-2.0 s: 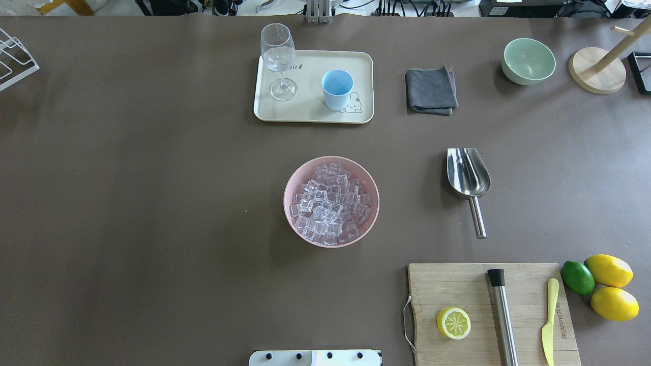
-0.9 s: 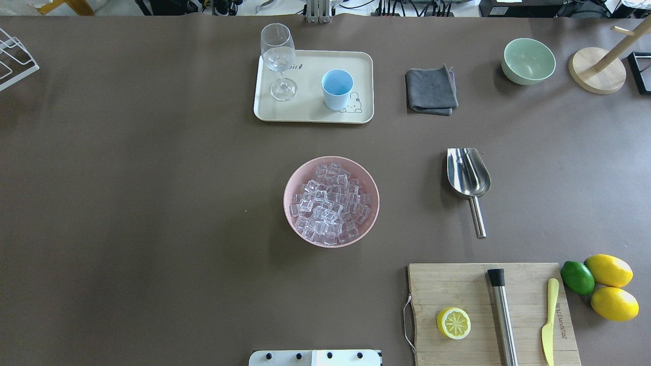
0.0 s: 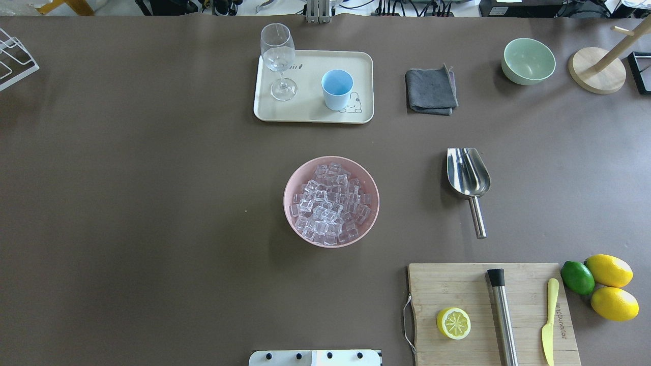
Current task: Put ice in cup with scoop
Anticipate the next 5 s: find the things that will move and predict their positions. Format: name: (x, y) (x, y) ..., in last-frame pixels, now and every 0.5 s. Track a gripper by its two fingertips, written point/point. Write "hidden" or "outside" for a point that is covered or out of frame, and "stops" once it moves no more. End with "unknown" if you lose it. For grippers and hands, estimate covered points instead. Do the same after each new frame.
robot's left gripper: outside (29, 119)/(49, 145) (108, 141)/(118, 174) (147, 150)/(150, 187) (168, 155)/(169, 194) (205, 160)/(209, 199) (224, 166)/(228, 205) (226, 167)/(230, 206) (227, 166)/(231, 205) (235, 171)/(238, 209) (251, 184)/(254, 221)
robot's right gripper: outside (630, 163)/outside (552, 169)/(595, 167) (495, 197)/(537, 196) (477, 210)/(518, 210) (460, 222)/(499, 221) (459, 225)/(497, 223) (461, 227)/(494, 226) (461, 229)/(493, 228) (461, 229)/(488, 229) (468, 232)/(476, 231)

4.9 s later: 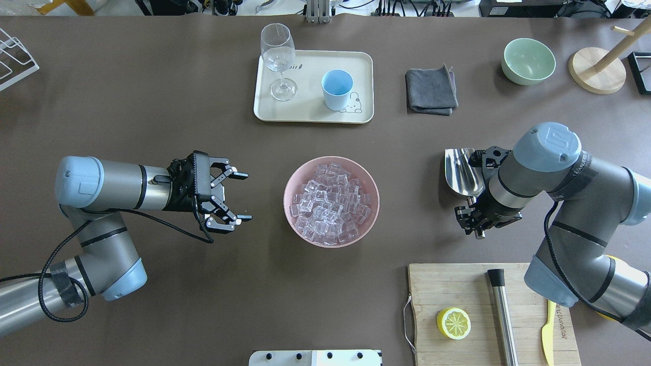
metal scoop: (468, 186) (472, 182) (493, 150) (485, 153) (479, 174) (450, 200) hidden hidden hidden hidden hidden
robot's left gripper: (248, 181)/(251, 219) (256, 187)/(258, 224) (262, 186)/(264, 222) (264, 185)/(266, 222) (267, 185)/(269, 222) (270, 187)/(272, 224) (272, 188)/(274, 224) (272, 188)/(274, 224) (273, 187)/(275, 224) (274, 181)/(278, 217) (276, 179)/(280, 215)
robot's right gripper: (466, 231)/(478, 231) (471, 231)/(479, 230) (498, 205)/(507, 203) (513, 199)/(522, 194) (522, 217)/(529, 210) (514, 245)/(520, 236) (476, 247)/(482, 237) (435, 235)/(442, 225) (430, 249)/(436, 239) (422, 260)/(428, 250) (411, 258)/(417, 248)

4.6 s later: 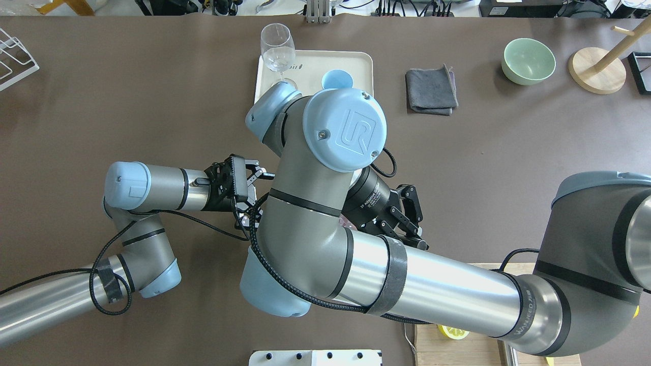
pink bowl of ice: (331, 201) (331, 201) (331, 201) (332, 201) (337, 203) (341, 204) (343, 204) (345, 203) (342, 203) stops
robot's right gripper: (419, 261)/(425, 250) (408, 257)/(415, 247) (401, 253)/(407, 244) (396, 250)/(402, 241) (412, 251)/(417, 242) (417, 250)/(421, 241) stops

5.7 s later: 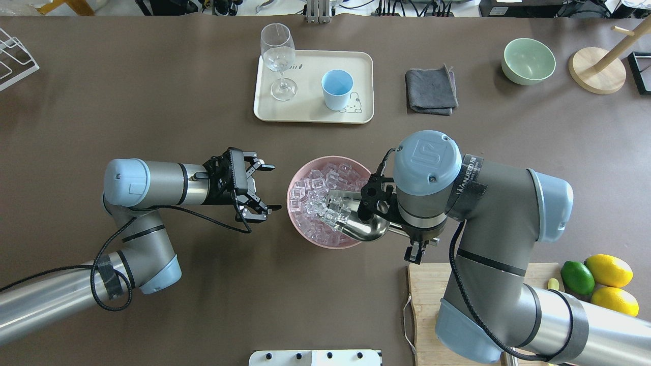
metal scoop: (362, 221) (363, 219) (364, 207) (365, 194) (368, 175) (371, 168) (375, 161) (382, 127) (374, 99) (363, 92) (356, 95)
robot's right gripper: (420, 248)/(422, 239) (420, 248)/(422, 238) (418, 246)/(421, 237) (416, 230)/(419, 221) (412, 216)/(416, 207) (413, 212)/(417, 204) (427, 209)/(432, 202) (422, 183)/(429, 177) (397, 148)/(405, 144) (378, 137)/(387, 134) (369, 137)/(378, 135)

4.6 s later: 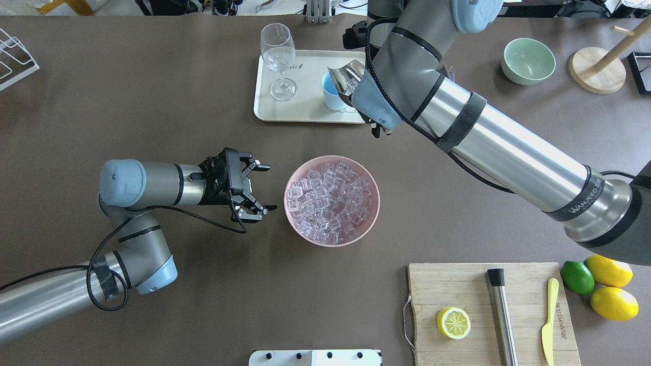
metal scoop: (361, 91) (354, 96) hidden hidden hidden hidden (349, 100) (348, 100) (349, 98) stops
robot's right gripper: (376, 137)/(385, 135) (368, 138)/(377, 136) (365, 143)/(375, 141) (363, 144)/(374, 143) (359, 144)/(369, 143) (355, 145)/(366, 144) (350, 147)/(361, 147) (348, 148)/(359, 148) (348, 144)/(359, 144) stops

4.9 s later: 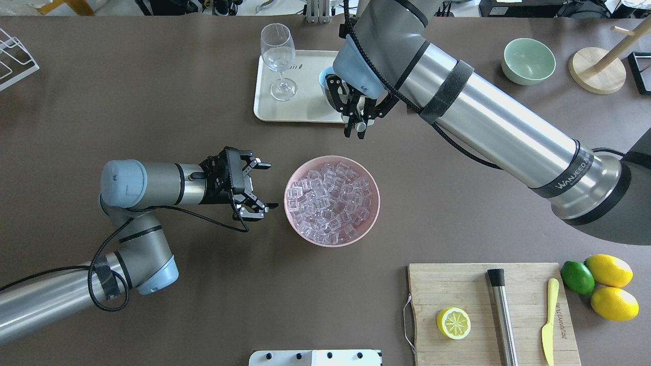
metal scoop: (350, 96) (361, 100) (404, 112) (492, 134) (506, 151) (493, 181) (483, 192) (481, 192) stops
robot's left gripper: (270, 170)/(276, 205) (272, 170)/(277, 206) (274, 170)/(280, 206) (276, 178)/(279, 214) (275, 182)/(277, 219) (270, 177)/(271, 214) (269, 176)/(270, 212) (269, 180)/(269, 217) stops
robot's right gripper: (348, 140)/(358, 141) (368, 146)/(378, 146) (449, 172)/(459, 170) (517, 193)/(527, 191) (506, 214)/(516, 213) (486, 237)/(495, 237) (482, 244)/(490, 244) (478, 242)/(486, 242) (477, 242)/(486, 242) (476, 243)/(485, 243) (461, 241)/(495, 242)

